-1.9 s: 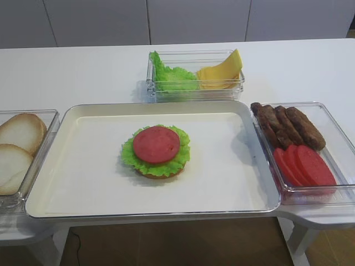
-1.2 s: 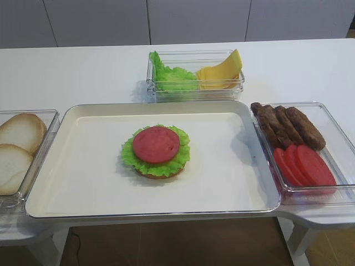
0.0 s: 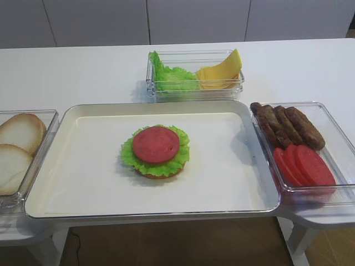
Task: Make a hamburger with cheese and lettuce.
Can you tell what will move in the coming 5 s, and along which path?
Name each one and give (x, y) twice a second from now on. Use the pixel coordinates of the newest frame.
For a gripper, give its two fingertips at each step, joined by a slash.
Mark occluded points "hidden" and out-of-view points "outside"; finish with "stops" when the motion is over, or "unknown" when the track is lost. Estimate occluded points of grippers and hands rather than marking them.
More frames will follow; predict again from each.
brown meat patty: (266, 126) (266, 126) (266, 126) (266, 126) (266, 126) (266, 126) (266, 126) (266, 126) (266, 126) (266, 126) (266, 118)
robot's right gripper: outside outside outside (257, 35)/(285, 33) (233, 78)/(258, 71) (231, 97)/(252, 90) (242, 107)/(263, 100) (244, 109)/(264, 103) (246, 113)/(260, 107) (251, 111)/(258, 109) (252, 105)/(259, 102)

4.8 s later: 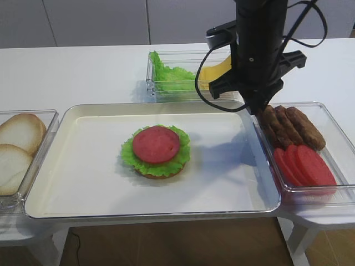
brown meat patty: (266, 126) (266, 109) (266, 92) (248, 74) (205, 83) (173, 109) (167, 118) (168, 120) (167, 122) (164, 128) (159, 133)
robot's right gripper: (251, 111)/(258, 109) (254, 94)/(261, 92) (257, 73)/(265, 71) (230, 41)/(239, 40) (185, 62)/(193, 59) (154, 102)/(161, 97) (147, 106)/(153, 101) (148, 110)/(155, 105) (147, 113)/(153, 107) (141, 118)/(154, 108) (133, 126)/(153, 111)

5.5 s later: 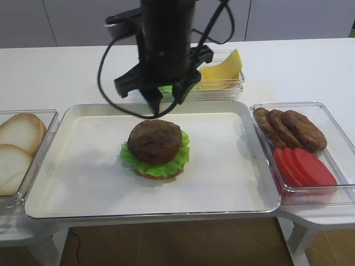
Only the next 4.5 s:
robot's right gripper: (155, 112)/(176, 103) (232, 51)/(254, 47) (351, 66)/outside outside outside stops

